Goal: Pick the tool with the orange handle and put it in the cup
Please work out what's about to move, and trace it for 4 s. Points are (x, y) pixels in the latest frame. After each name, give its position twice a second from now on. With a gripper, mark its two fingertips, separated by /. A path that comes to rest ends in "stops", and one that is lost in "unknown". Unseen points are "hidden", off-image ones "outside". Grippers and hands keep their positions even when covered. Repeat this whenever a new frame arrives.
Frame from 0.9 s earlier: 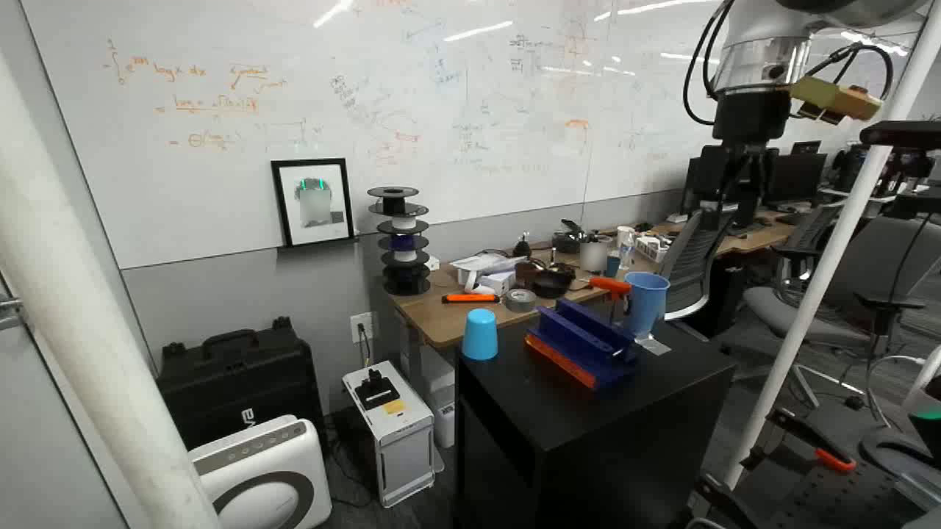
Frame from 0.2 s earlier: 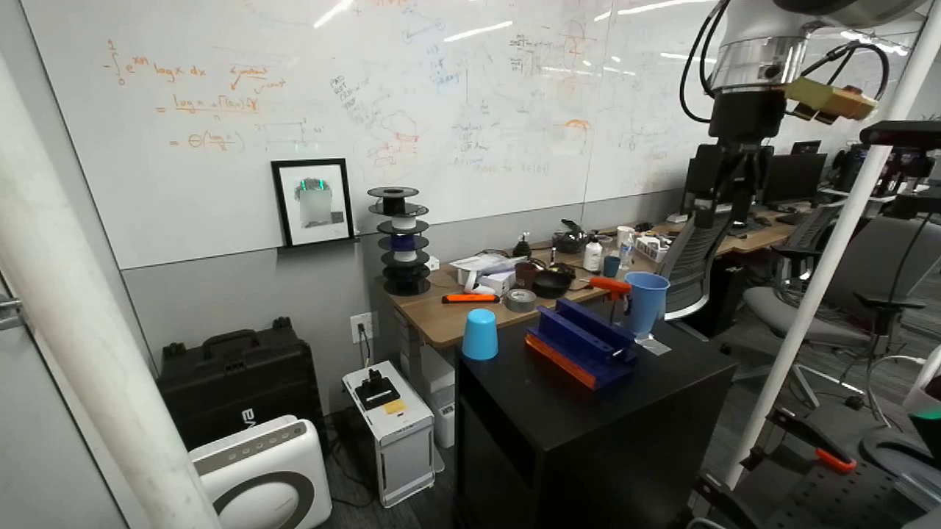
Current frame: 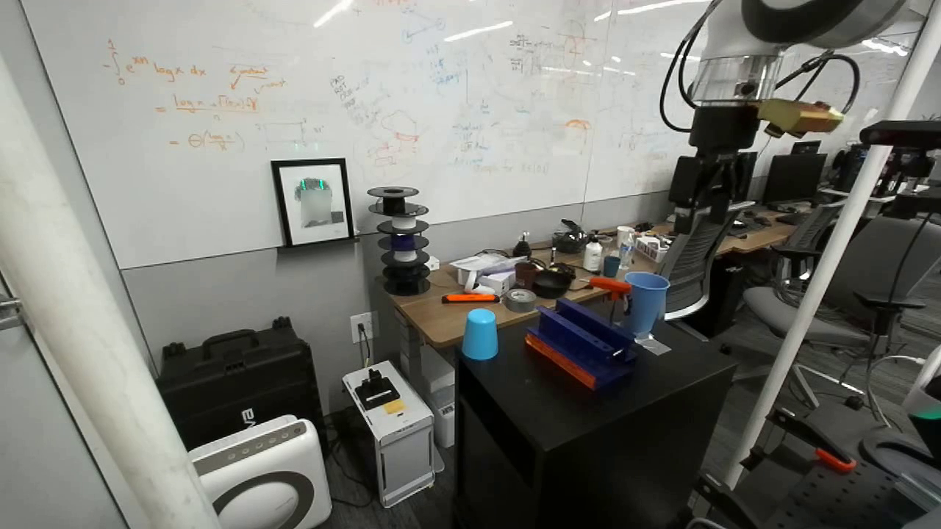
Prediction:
orange T-handle tool: (610, 292) (610, 292) (610, 292) (618, 277) (629, 260) (659, 234) (669, 235) (647, 266) (628, 272)
gripper: (714, 223)/(683, 233) (665, 253)/(643, 266) (639, 282)/(626, 295) (621, 294)/(618, 298) (638, 253)/(634, 257) (682, 193)/(677, 195) (676, 243)/(670, 245) (666, 265)/(656, 268) (686, 212)/(656, 215)

